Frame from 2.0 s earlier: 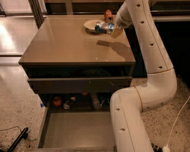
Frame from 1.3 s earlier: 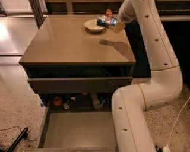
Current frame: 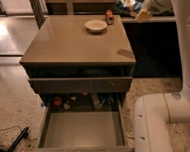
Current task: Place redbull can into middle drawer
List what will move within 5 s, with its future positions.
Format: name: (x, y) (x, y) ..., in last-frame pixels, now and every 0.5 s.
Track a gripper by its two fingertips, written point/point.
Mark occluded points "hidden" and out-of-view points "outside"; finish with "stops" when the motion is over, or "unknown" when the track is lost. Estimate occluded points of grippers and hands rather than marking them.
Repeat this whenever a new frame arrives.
blue and silver Red Bull can: (130, 7) (132, 10) (140, 19) (138, 15) (141, 21) (144, 29) (142, 35) (139, 44) (137, 60) (139, 68) (131, 75)
robot gripper: (135, 20)/(140, 6) (137, 23)/(143, 7) (144, 34)/(152, 15) (141, 31)/(149, 11) (143, 35)/(152, 16) (145, 43)/(155, 24) (143, 48)/(152, 29) (141, 57)/(148, 38) (140, 71)/(145, 53) (143, 78)/(146, 60) (137, 85)/(138, 67)

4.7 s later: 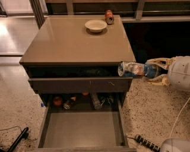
blue and silver Red Bull can: (139, 70) (128, 78) (116, 85) (107, 92) (106, 91) (99, 87) (96, 91) (95, 100) (95, 104) (94, 106) (92, 109)
robot gripper: (145, 81)/(146, 62) (133, 87)/(134, 69) (121, 94)/(122, 77) (114, 99)/(114, 83) (113, 98)/(112, 82) (106, 94)/(105, 79) (103, 98)/(101, 83) (103, 106)/(100, 92) (103, 110)/(100, 95) (102, 112)/(99, 98) (101, 114)/(97, 100)

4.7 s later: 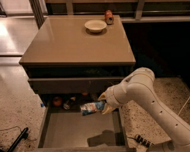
blue and silver Red Bull can: (93, 108) (91, 109) (89, 111) (86, 113) (84, 117) (82, 119) (81, 122) (80, 125) (80, 126) (78, 130) (79, 131)
robot gripper: (102, 113)/(98, 99) (100, 115)/(97, 101) (98, 116)/(95, 102) (96, 118)/(92, 105) (94, 121)/(90, 108) (92, 123)/(88, 110) (91, 126)/(87, 113) (90, 128)/(86, 116) (89, 129)/(85, 117) (88, 133)/(84, 122) (88, 134)/(85, 122)

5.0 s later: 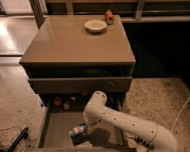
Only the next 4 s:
blue and silver Red Bull can: (79, 131) (80, 133) (81, 136) (82, 137) (83, 138) (83, 138) (83, 139) (84, 139) (83, 137)
robot gripper: (88, 134)/(85, 122) (89, 137)/(86, 125) (91, 139)/(87, 128) (92, 141)/(89, 130) (92, 142)/(89, 130) (92, 142)/(89, 131) (92, 143)/(89, 131) (93, 143)/(89, 131) (93, 143)/(89, 129)

